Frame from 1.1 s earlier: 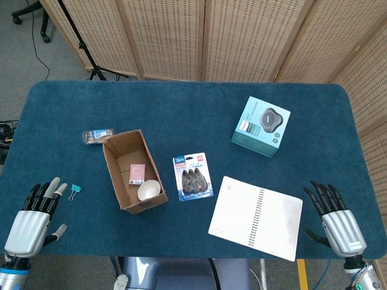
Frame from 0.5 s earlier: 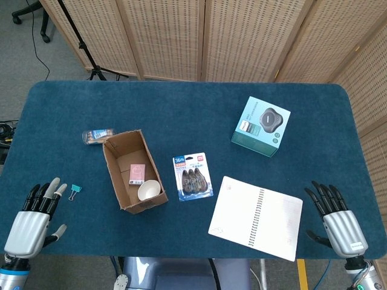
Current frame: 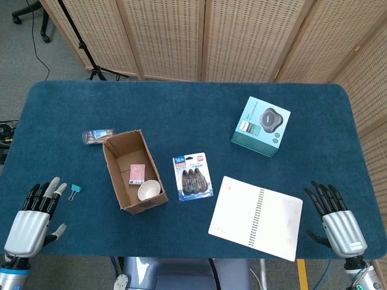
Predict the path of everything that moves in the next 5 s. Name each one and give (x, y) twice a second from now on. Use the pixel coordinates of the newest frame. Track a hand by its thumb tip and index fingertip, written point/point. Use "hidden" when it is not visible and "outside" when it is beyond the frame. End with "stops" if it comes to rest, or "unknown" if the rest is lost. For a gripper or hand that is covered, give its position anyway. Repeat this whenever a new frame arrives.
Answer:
teal binder clip: (75, 191) (75, 191) (75, 191) (75, 191) (75, 191) (75, 191) (75, 191) (75, 192) (75, 192) (74, 188) (81, 179)
left robot hand: (64, 225)/(65, 184) (60, 219)/(60, 178) (57, 210)/(56, 172) (63, 198)/(65, 176) (72, 197)/(74, 177) (75, 197)/(78, 179) (75, 197)/(77, 180) (77, 197)/(79, 183) (76, 196)/(78, 186) (77, 192)/(78, 182) (85, 184)/(86, 174)

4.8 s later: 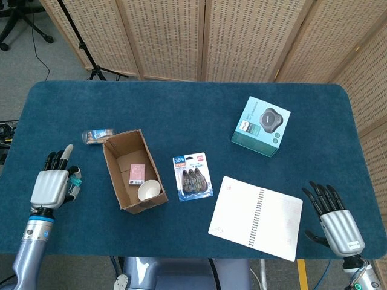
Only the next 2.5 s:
teal binder clip: (74, 182) (91, 174) (109, 166) (125, 161) (143, 155) (143, 155)
left robot hand: (78, 188)/(79, 177) (94, 179)/(95, 168) (112, 172)/(113, 161) (126, 166)/(128, 156) (126, 166)/(128, 137) (94, 194)/(93, 150)

